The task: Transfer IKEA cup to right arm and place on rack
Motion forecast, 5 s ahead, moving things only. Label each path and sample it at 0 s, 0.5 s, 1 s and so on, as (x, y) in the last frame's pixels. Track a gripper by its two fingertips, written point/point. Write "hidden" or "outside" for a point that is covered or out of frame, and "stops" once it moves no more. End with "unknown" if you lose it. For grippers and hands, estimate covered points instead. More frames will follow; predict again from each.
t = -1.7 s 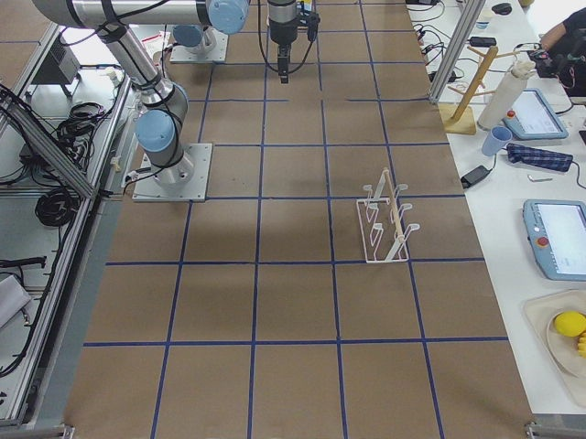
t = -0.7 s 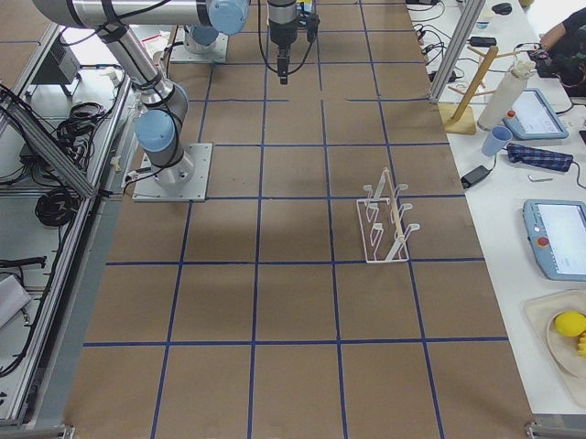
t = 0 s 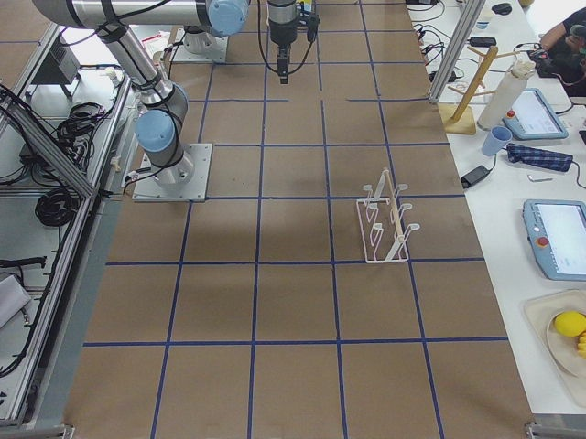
robot's right gripper: (287, 64)/(284, 83) (289, 40)/(287, 64) (293, 9)/(290, 37) outside/(294, 20) outside/(291, 14) outside/(293, 8) outside/(296, 5) outside/(294, 5) outside outside outside/(302, 1)

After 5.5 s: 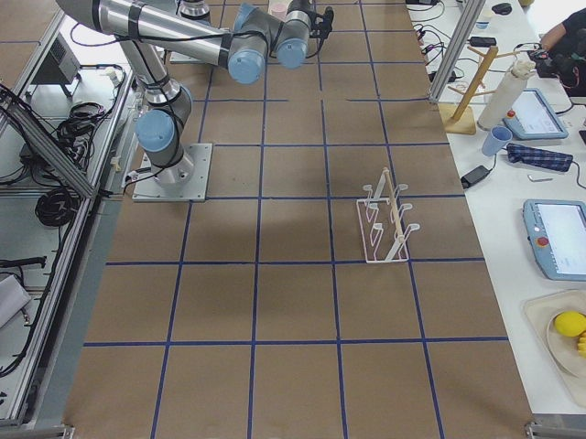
robot's left gripper: outside outside outside outside outside outside outside outside outside outside (319, 15)/(322, 9)
robot's right gripper: outside/(303, 3) outside/(303, 6) outside/(302, 7) outside/(298, 4) outside/(299, 1) outside outside outside outside/(311, 9) (322, 16)/(318, 36) (317, 48)/(315, 68)

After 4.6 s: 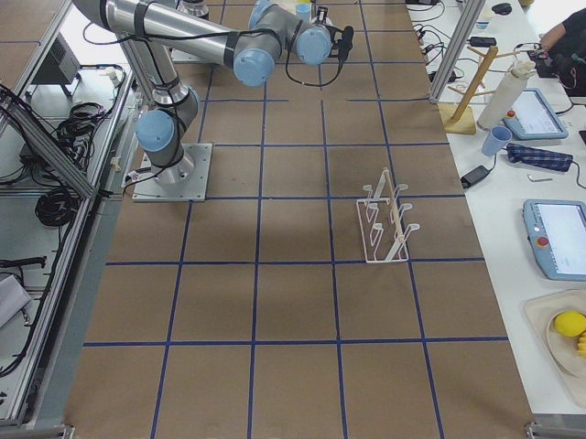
pale translucent IKEA cup: hidden hidden (325, 96) (342, 127) (355, 153) (361, 168) (364, 178) (363, 185) (362, 192) stops
robot's left gripper: (313, 1)/outside (320, 15)/(322, 12) outside outside outside stops
robot's right gripper: (322, 21)/(318, 41) (317, 54)/(315, 73) (321, 83)/(324, 100) (337, 116)/(345, 131) (350, 142)/(359, 156) (354, 156)/(363, 171) (357, 168)/(367, 183) (357, 174)/(366, 189) (357, 182)/(366, 197) (356, 185)/(364, 200) (355, 183)/(365, 202)

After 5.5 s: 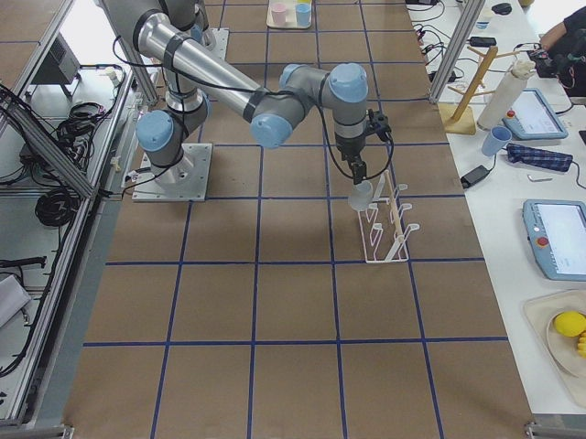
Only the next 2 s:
robot's right gripper: (347, 161)/(358, 184) (321, 104)/(323, 127) (304, 66)/(305, 87) (290, 60)/(290, 79) (289, 62)/(288, 81)

